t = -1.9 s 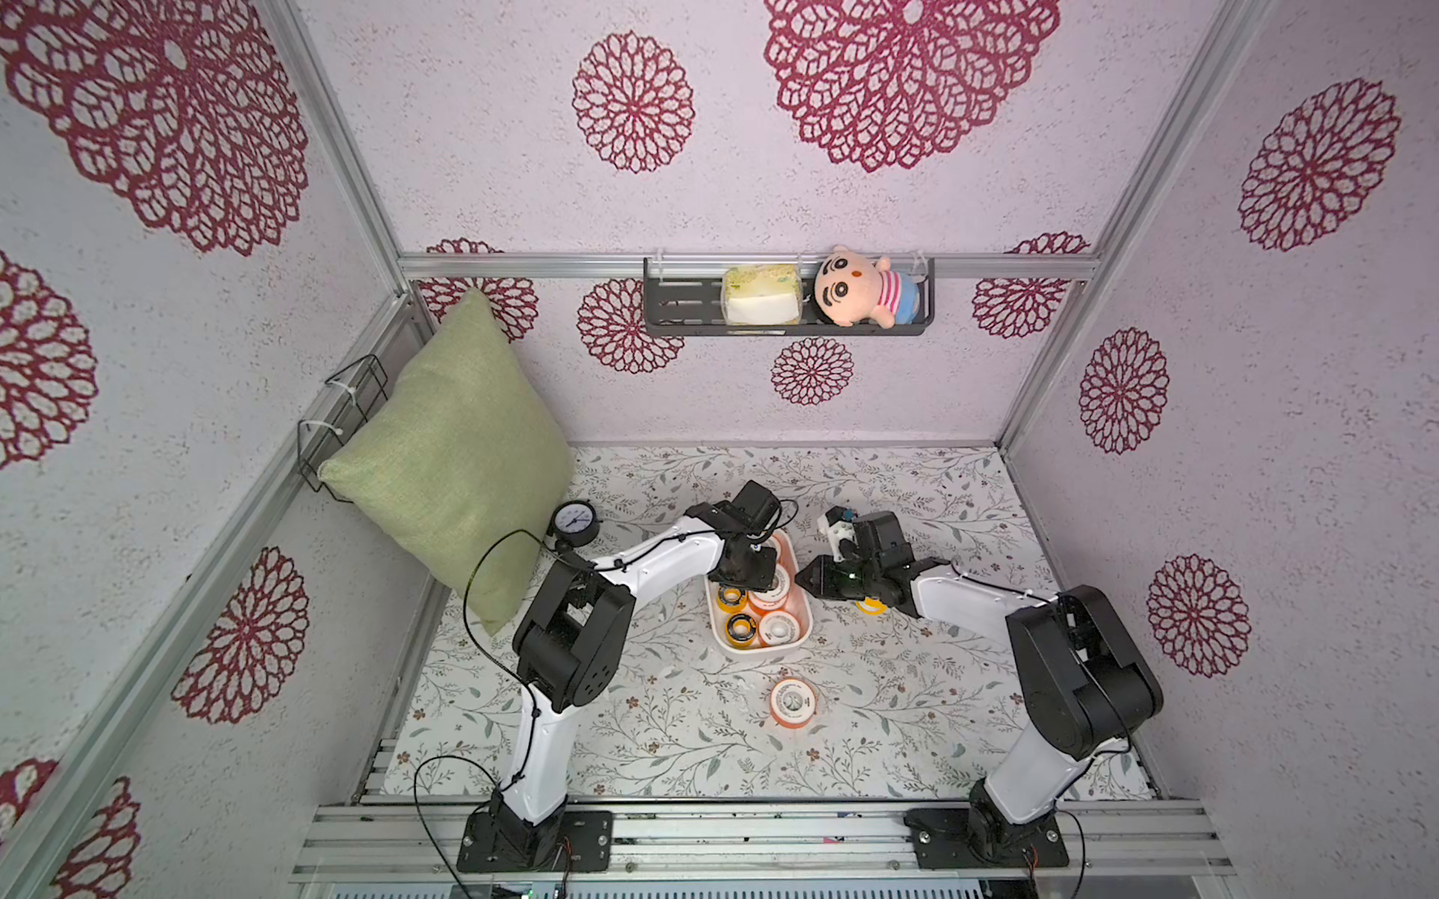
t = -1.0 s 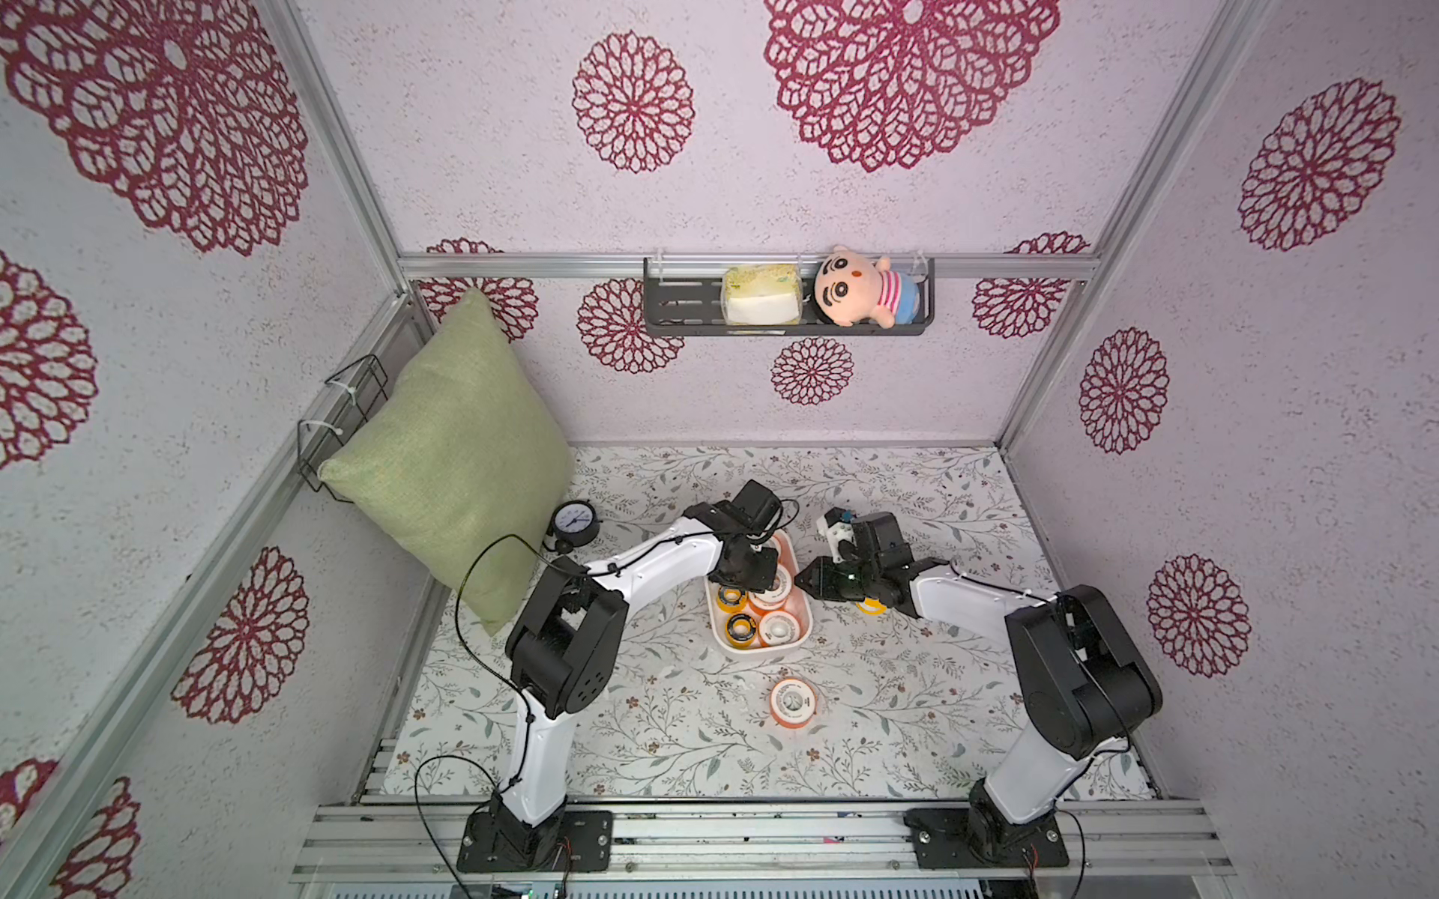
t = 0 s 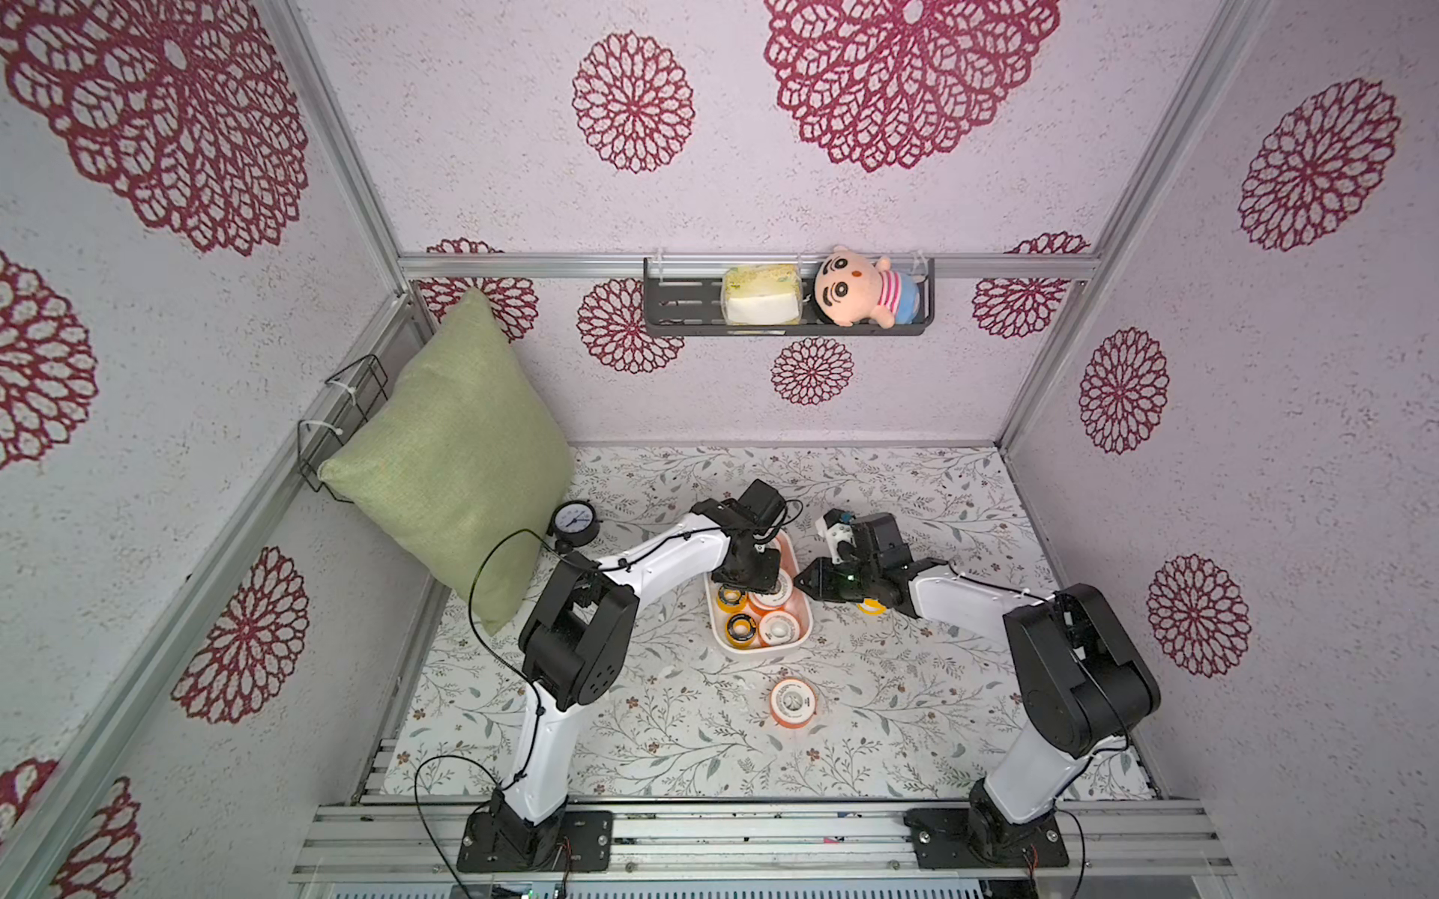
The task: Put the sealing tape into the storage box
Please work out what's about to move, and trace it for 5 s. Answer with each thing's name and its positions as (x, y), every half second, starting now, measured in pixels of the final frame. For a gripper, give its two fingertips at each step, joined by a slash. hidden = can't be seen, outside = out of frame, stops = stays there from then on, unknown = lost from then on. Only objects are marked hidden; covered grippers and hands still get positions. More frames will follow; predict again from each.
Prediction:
orange and white tape roll: (791, 701) (791, 701) (791, 701) (791, 701) (791, 701) (791, 701) (791, 701) hidden hidden (816, 672) (802, 648)
robot's left gripper: (752, 584)/(769, 587) (746, 583)/(770, 586) (747, 588)/(767, 590) (740, 573)/(768, 575) (673, 569)/(702, 566) (652, 578)/(681, 574) (650, 580)/(680, 575) (650, 582)/(679, 577) (653, 585)/(682, 580) (679, 590)/(704, 586) (699, 588)/(716, 585)
robot's right gripper: (795, 582)/(802, 583) (795, 582)/(802, 583) (795, 582)/(802, 583) (800, 574)/(816, 575) (797, 606)/(814, 601) (781, 683)/(799, 670) (770, 719)/(792, 700) (767, 723)/(789, 704) (772, 707)/(786, 696) (799, 689)/(812, 682) (783, 643)/(796, 637)

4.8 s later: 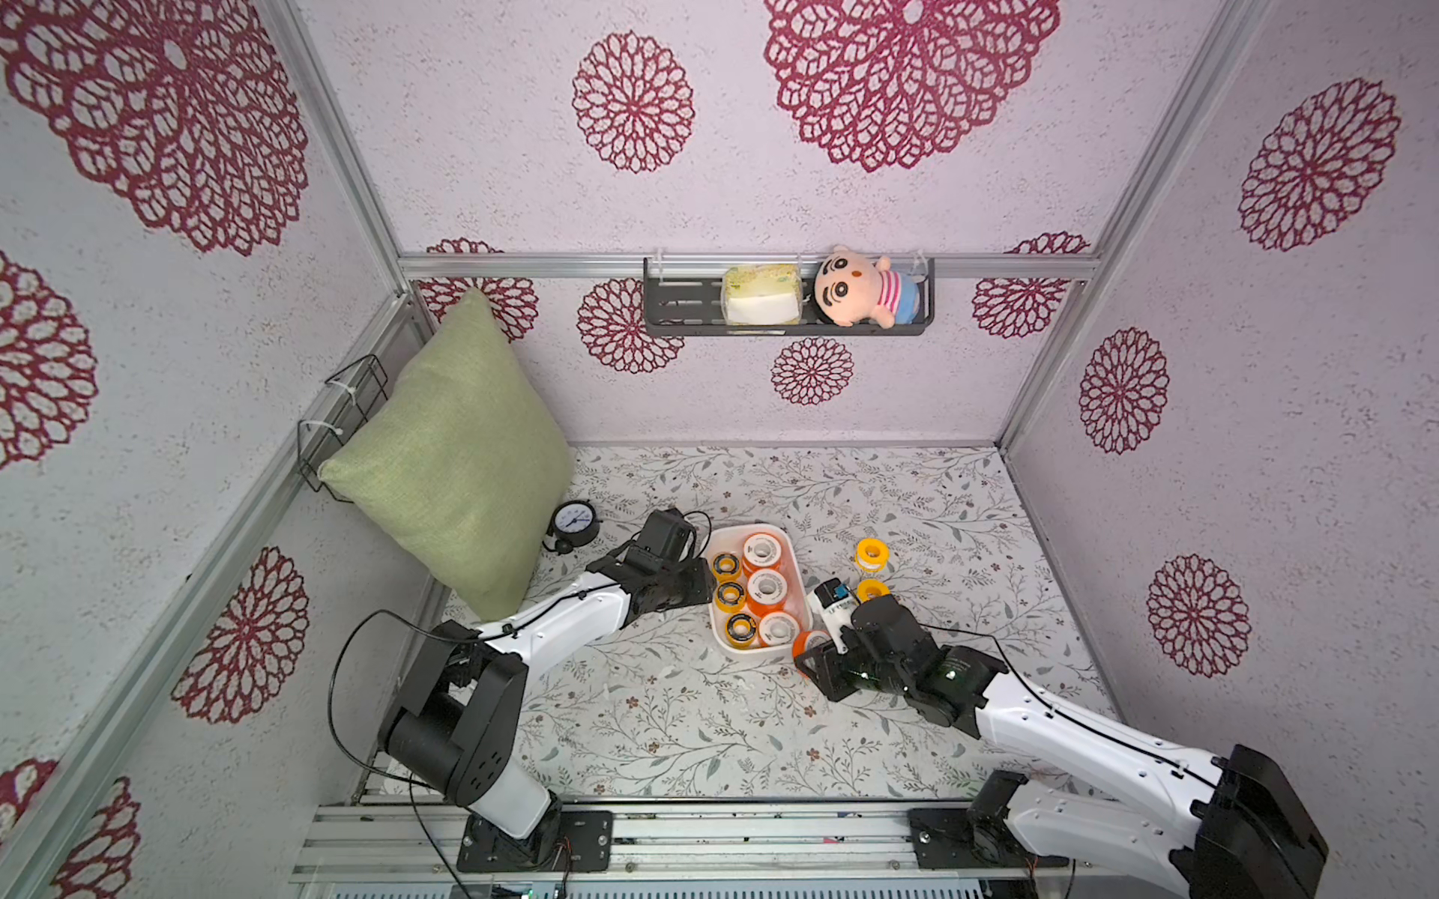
orange and white tape roll: (812, 654) (788, 638) (776, 627) stops
robot's left gripper: (696, 587)/(715, 583) (699, 590)/(714, 587) (705, 591)/(715, 589) (707, 591)/(714, 589) (708, 590)/(715, 588) (707, 590)/(715, 588) (701, 585)/(717, 582) (672, 570)/(693, 566) (613, 576)/(643, 568) (593, 586)/(638, 576) (597, 588)/(640, 580)
robot's right gripper: (796, 662)/(809, 656) (764, 626)/(777, 620) (755, 626)/(770, 620) (757, 631)/(772, 625) (762, 633)/(779, 627) (761, 631)/(784, 623) (760, 609)/(788, 601) (803, 594)/(827, 594) (806, 598)/(826, 598) stops

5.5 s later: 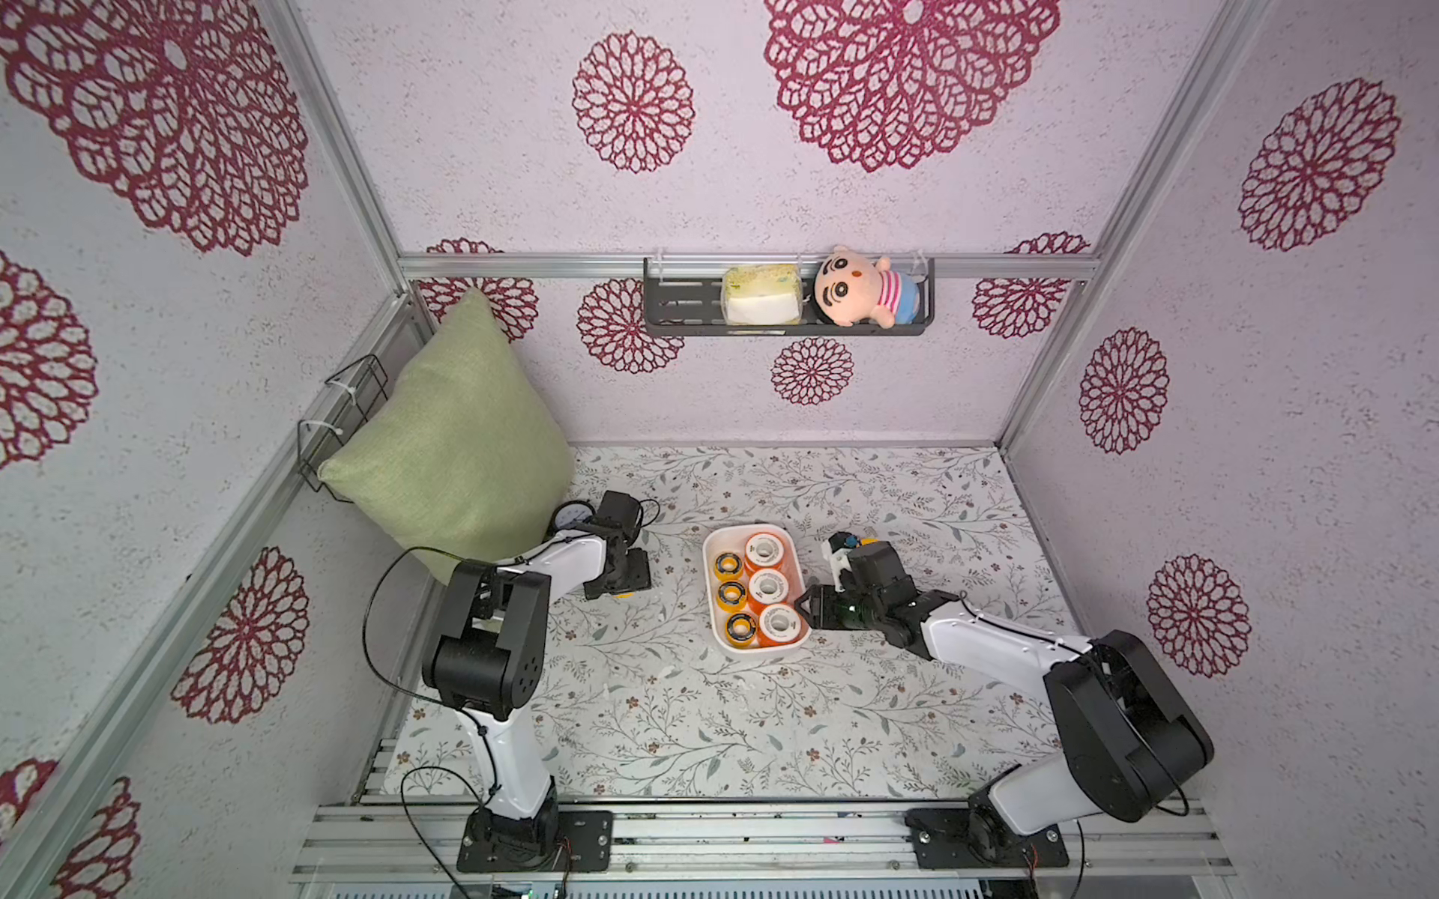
yellow tape roll: (623, 584) (623, 582) (623, 580) (627, 575) (677, 548) (708, 554) (728, 558) stops
robot's left gripper: (604, 587)/(639, 580) (602, 582)/(639, 575) (605, 575)/(635, 570) (610, 571)/(639, 565) (661, 540)/(693, 537) (705, 540)/(735, 540) (715, 548)/(745, 551) stops

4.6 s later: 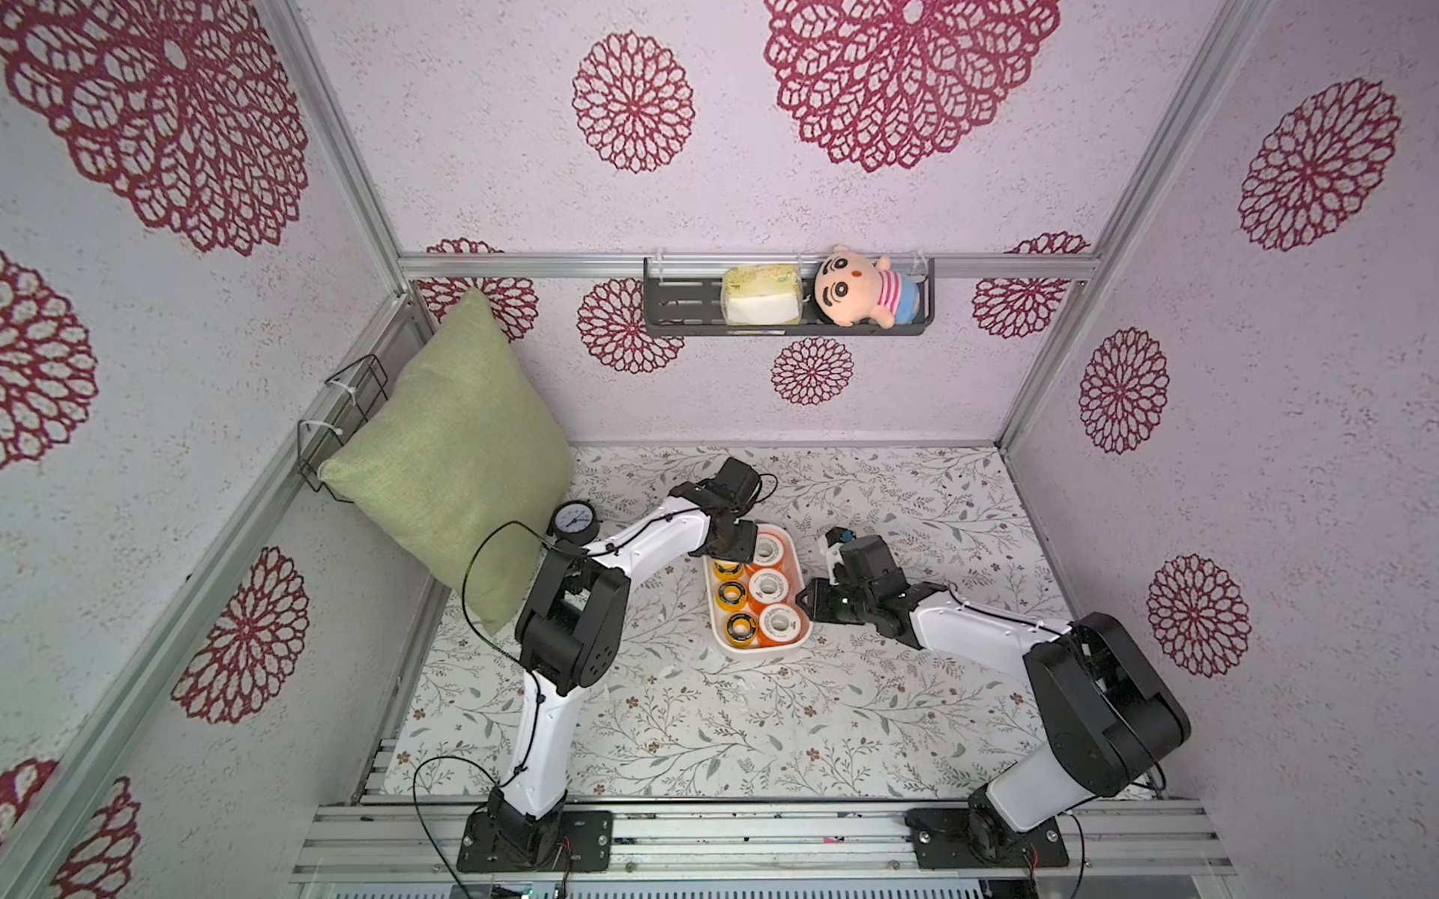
yellow tape roll: hidden hidden hidden (872, 596) (872, 596) (872, 596) (872, 596) (872, 596) (871, 594) (856, 589) (833, 583)
robot's left gripper: (711, 547)/(746, 551) (714, 549)/(745, 553) (711, 548)/(749, 553) (685, 525)/(725, 526) (619, 566)/(659, 556) (625, 568)/(664, 556) (627, 569)/(666, 558) (630, 572)/(669, 561) (655, 579)/(686, 568) (692, 576)/(716, 568) (708, 578)/(717, 575)
robot's right gripper: (797, 599)/(805, 600) (797, 600)/(806, 601) (797, 600)/(806, 601) (823, 570)/(835, 572) (869, 580)/(899, 586) (860, 592)/(906, 597) (855, 591)/(894, 594) (857, 589)/(889, 592) (855, 587)/(887, 590) (855, 579)/(884, 583) (850, 567)/(878, 571)

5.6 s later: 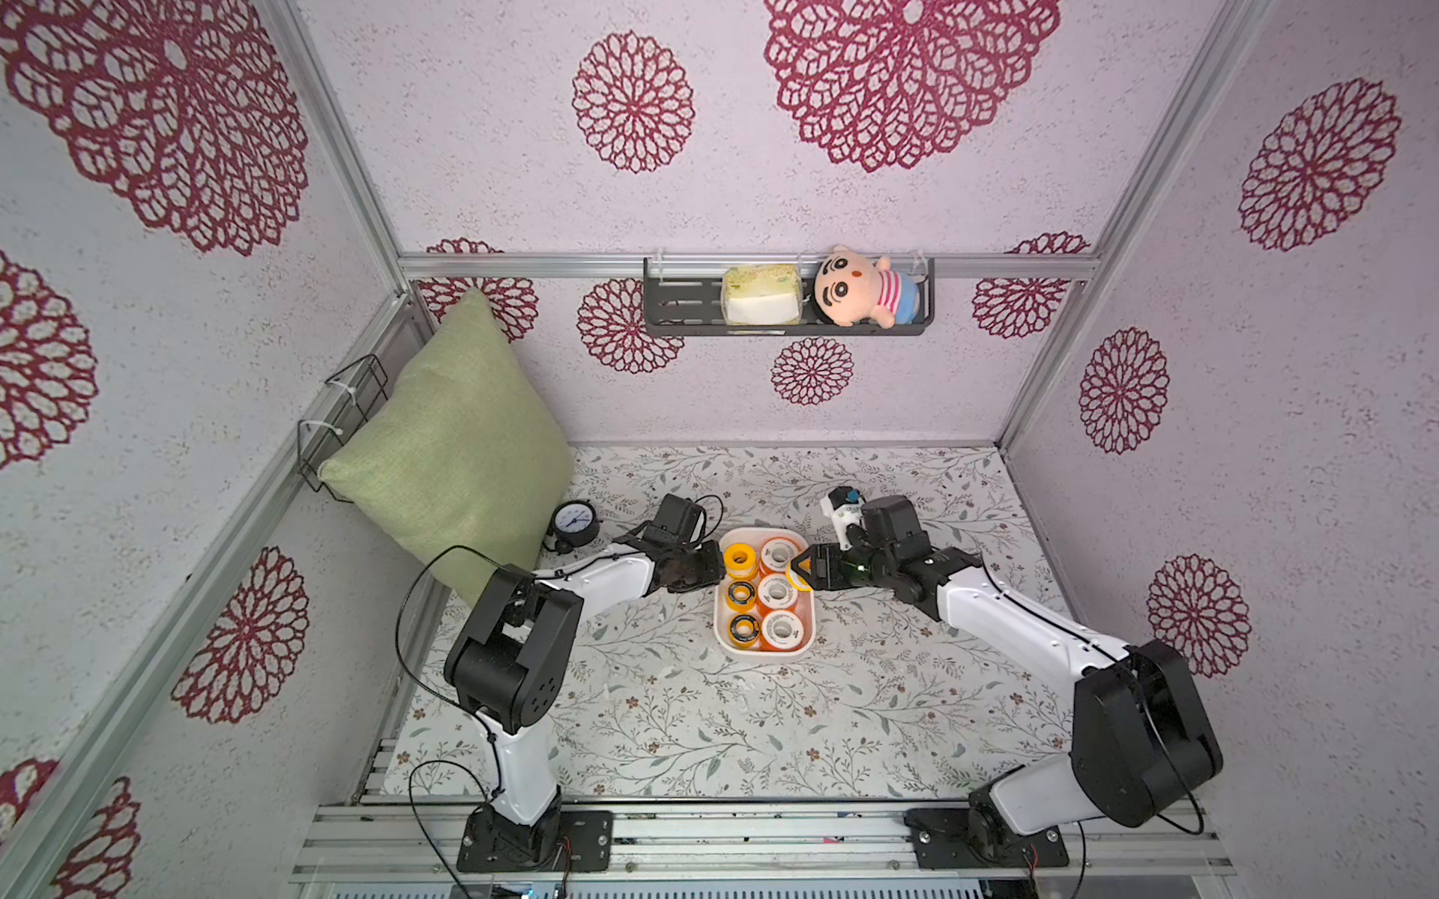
yellow tape roll: (805, 575) (768, 582) (744, 587) stops
robot's right gripper: (792, 565)/(817, 563) (748, 579)/(772, 574) (730, 578)/(755, 572) (726, 581)/(752, 575) (726, 584)/(753, 577) (725, 586)/(757, 577) (733, 574)/(764, 566) (828, 541)/(866, 543) (860, 549)/(903, 556) stops

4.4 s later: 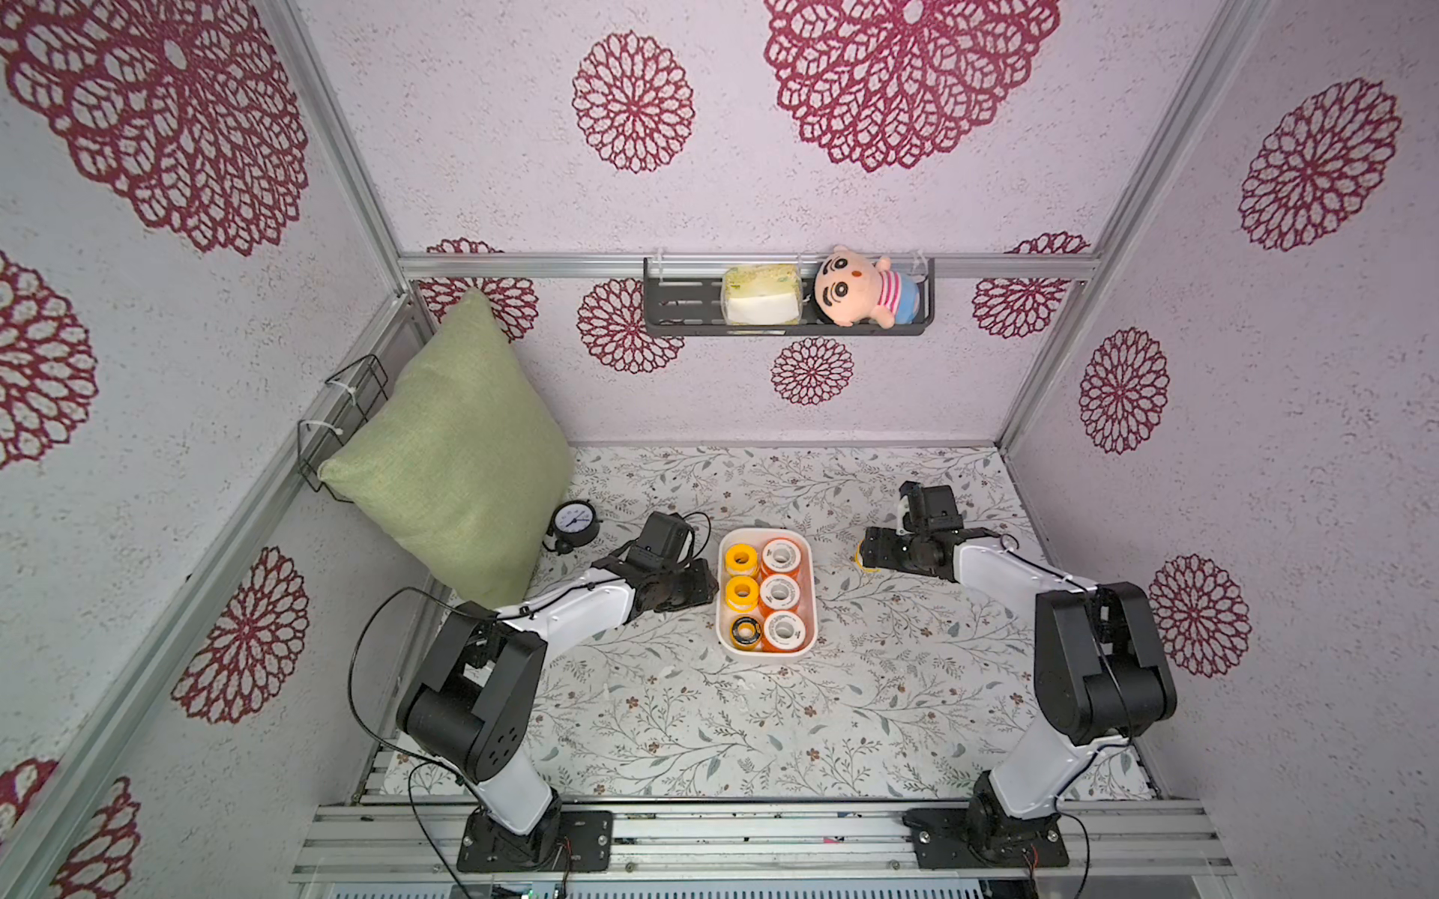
yellow tape roll: (872, 553) (872, 553) (872, 553) (872, 553) (867, 551) (841, 546) (777, 570) (746, 604) (744, 621) stops
robot's right gripper: (863, 549)/(904, 555) (859, 549)/(898, 555) (856, 546)/(891, 551) (857, 547)/(887, 552) (858, 542)/(886, 547) (827, 536)/(854, 536) (758, 568)/(782, 558) (732, 600)/(754, 584) (728, 621)/(749, 605) stops

